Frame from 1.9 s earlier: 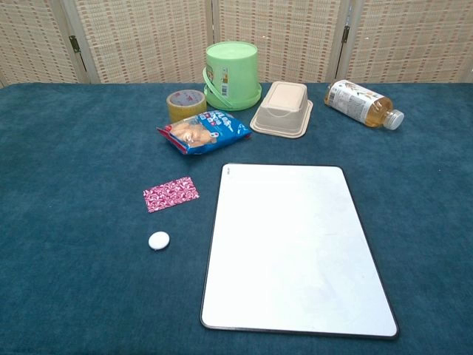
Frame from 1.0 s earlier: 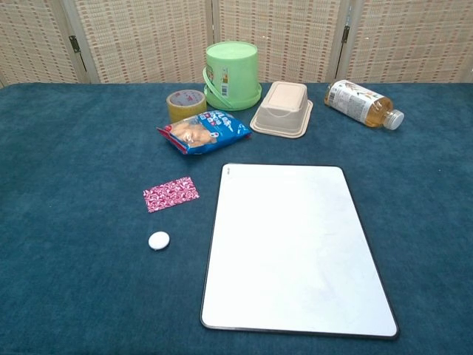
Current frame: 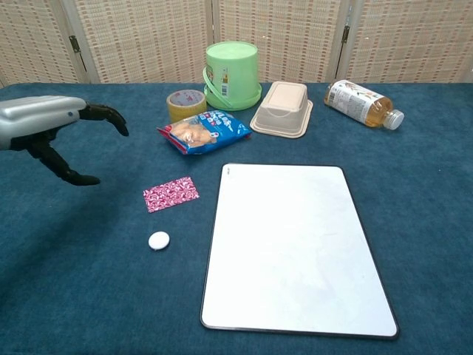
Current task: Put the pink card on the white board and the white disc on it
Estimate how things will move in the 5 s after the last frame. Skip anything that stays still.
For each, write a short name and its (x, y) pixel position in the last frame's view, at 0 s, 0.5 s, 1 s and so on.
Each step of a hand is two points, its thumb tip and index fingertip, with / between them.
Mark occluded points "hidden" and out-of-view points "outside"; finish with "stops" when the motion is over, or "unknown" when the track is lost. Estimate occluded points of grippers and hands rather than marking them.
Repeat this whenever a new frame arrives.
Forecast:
pink patterned card: (171, 195) (171, 195) (171, 195) (171, 195) (169, 191) (169, 190) (169, 191) (170, 192) (206, 184) (249, 193) (279, 212)
robot hand: (98, 181)/(126, 135) (143, 206)/(171, 160) (162, 214)/(184, 171) (167, 210)/(183, 169) (161, 209)/(177, 172) (160, 207)/(171, 175) (160, 208)/(171, 177) (161, 209)/(174, 177) (193, 198)/(206, 169) (234, 208)/(249, 176) (257, 226)/(283, 187)

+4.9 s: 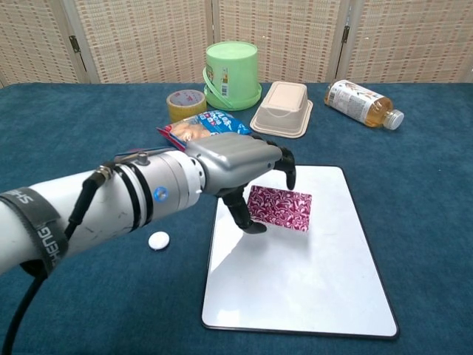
pink patterned card: (279, 208) (277, 227) stops
white disc: (159, 240) (159, 240) (159, 240) (159, 240) (159, 241) (165, 237) (206, 225) (267, 219) (288, 221) stops
robot hand: (264, 229)/(291, 188) (228, 216)/(251, 181) (183, 235)/(203, 206) (153, 250)/(170, 225) (152, 254)/(165, 231) (159, 248)/(172, 227) (199, 235)/(212, 215) (260, 230)/(271, 210) (283, 230)/(294, 208) (266, 212)/(285, 178) (162, 159)/(180, 120)

